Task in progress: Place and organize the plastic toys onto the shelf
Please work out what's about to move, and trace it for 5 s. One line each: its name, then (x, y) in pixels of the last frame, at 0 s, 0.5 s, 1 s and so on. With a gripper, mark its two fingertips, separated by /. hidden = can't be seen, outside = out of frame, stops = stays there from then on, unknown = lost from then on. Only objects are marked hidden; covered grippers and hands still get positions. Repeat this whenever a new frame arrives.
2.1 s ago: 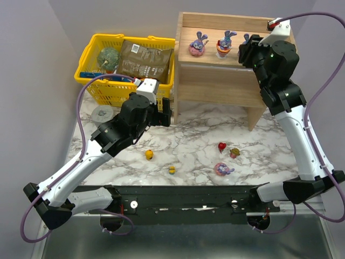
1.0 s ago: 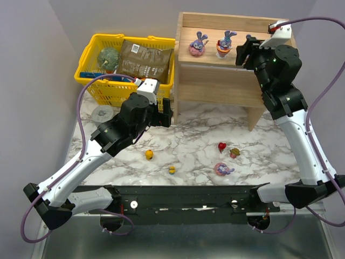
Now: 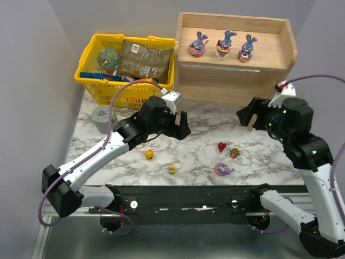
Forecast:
purple bunny on pink donut: (223, 169) (223, 169) hidden hidden hidden (186, 129) (183, 116) (182, 111) (184, 112) (188, 125) (189, 145)
robot's left gripper: (176, 125)/(191, 132) (212, 164)/(222, 177) (226, 170)/(231, 178) (229, 173)/(230, 175) (218, 156)/(218, 156) (191, 116)/(191, 116) (183, 108)/(183, 108) (182, 107)/(182, 107) (184, 105)/(184, 105) (173, 98)/(187, 102) (190, 129)/(191, 145)
robot's right gripper: (238, 112)/(256, 113) (245, 128)/(262, 135) (255, 129)/(272, 137) (259, 130)/(278, 139) (255, 131)/(274, 137) (221, 135)/(235, 132) (188, 128)/(202, 120) (175, 119)/(189, 113) (176, 117)/(184, 114) (183, 130)/(188, 124) (186, 153)/(185, 146)

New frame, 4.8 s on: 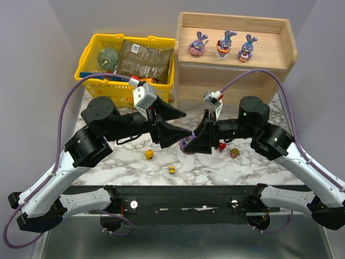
purple bunny on pink donut: (189, 144) (190, 146) (191, 147) (191, 150) (190, 147) (184, 116) (182, 106) (180, 105) (181, 104) (209, 93) (262, 71)
robot's left gripper: (186, 115)/(192, 131) (192, 141)/(191, 148) (191, 134)/(190, 152) (193, 127)/(194, 142) (194, 132)/(194, 132) (179, 99)/(179, 99) (176, 90)/(176, 90) (177, 90)/(177, 90) (177, 90)/(177, 90) (155, 83)/(177, 87) (150, 91)/(172, 93)
robot's right gripper: (185, 149)/(185, 142) (189, 157)/(186, 150) (189, 156)/(187, 148) (190, 159)/(187, 151) (189, 155)/(187, 146) (198, 125)/(207, 109) (176, 108)/(192, 94) (173, 107)/(188, 94) (172, 106)/(181, 99) (186, 97)/(197, 92) (251, 69)/(266, 69)

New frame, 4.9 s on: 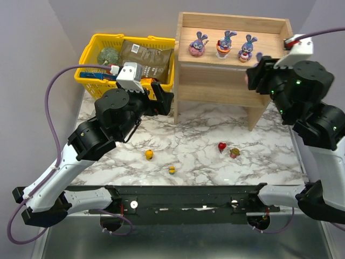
purple bunny on pink donut: (258, 73) (285, 59) hidden (271, 53) stops
robot's left gripper: (150, 91)/(173, 94) (158, 98)/(179, 101) (156, 100)/(177, 102) (159, 100)/(179, 103) (158, 100)/(178, 102) (159, 100)/(179, 103) (159, 101)/(179, 103) (159, 101)/(179, 103) (159, 102)/(178, 104) (153, 111)/(172, 114) (147, 122)/(166, 123)
robot's right gripper: (251, 69)/(266, 69) (272, 57)/(287, 59) (268, 57)/(282, 59) (266, 53)/(279, 54) (263, 51)/(276, 51) (263, 50)/(276, 50) (262, 49)/(277, 50) (262, 47)/(280, 48) (268, 45)/(289, 46) (270, 76)/(291, 79) (239, 134)/(253, 136)

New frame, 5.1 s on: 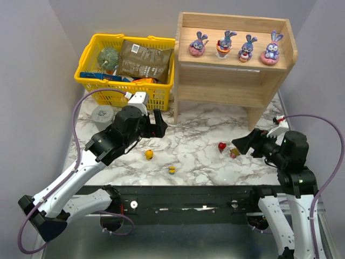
robot's left gripper: (148, 123)/(166, 125) (144, 135)/(162, 136) (134, 143)/(152, 143) stops
robot's right gripper: (234, 140)/(246, 141) (212, 139)/(223, 138) (175, 168)/(189, 159) (169, 168)/(186, 166) (166, 171)/(181, 169) (166, 172)/(176, 170) (167, 169)/(175, 169) (169, 168)/(175, 167) (179, 136)/(185, 136) (184, 100)/(190, 100) (183, 95)/(190, 94)

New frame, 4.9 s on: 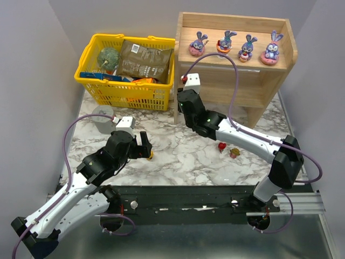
robot's right gripper: (182, 97)/(189, 96) (185, 94)/(191, 93) (186, 91)/(192, 91) (185, 90)/(191, 90) (184, 91)/(192, 90) (183, 91)/(194, 91) (185, 102)/(198, 100) (183, 142)/(193, 136) (155, 170)/(167, 157) (152, 164)/(157, 159) (152, 157)/(157, 154)

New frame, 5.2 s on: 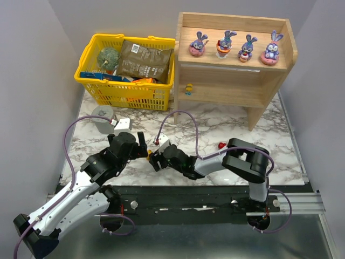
small orange-yellow figurine: (149, 155) (149, 155) (150, 152) (158, 142) (166, 132) hidden hidden hidden hidden hidden hidden
robot's right gripper: (149, 161)/(159, 152) (145, 159)/(154, 148) (145, 158)/(150, 150) (151, 153)/(155, 149) (175, 125)/(182, 123) (205, 105)/(212, 106) (203, 94)/(210, 95) (204, 94)/(211, 95) (205, 92)/(212, 93) (204, 92)/(213, 92) (201, 92)/(215, 93)

